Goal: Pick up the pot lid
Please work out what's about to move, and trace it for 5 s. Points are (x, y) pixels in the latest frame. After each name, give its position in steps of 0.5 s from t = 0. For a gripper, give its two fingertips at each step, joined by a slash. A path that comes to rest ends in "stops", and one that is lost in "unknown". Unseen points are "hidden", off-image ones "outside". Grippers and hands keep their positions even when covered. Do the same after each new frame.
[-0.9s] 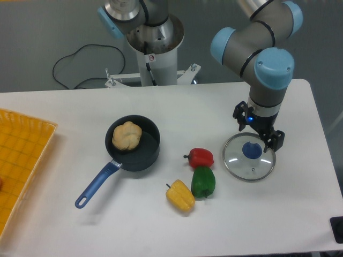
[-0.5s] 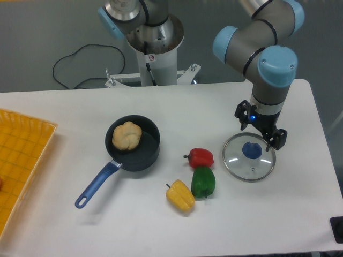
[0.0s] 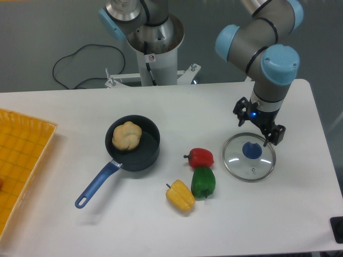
gripper: (266, 144)/(242, 126) (261, 135)/(237, 119) (259, 137)/(233, 123) (268, 147)/(241, 135) (270, 152)/(243, 141) (269, 153)/(243, 142) (265, 156)/(239, 144) (264, 156)/(239, 146) (260, 156)/(242, 148) (259, 156)/(244, 149) (261, 152)/(246, 146)

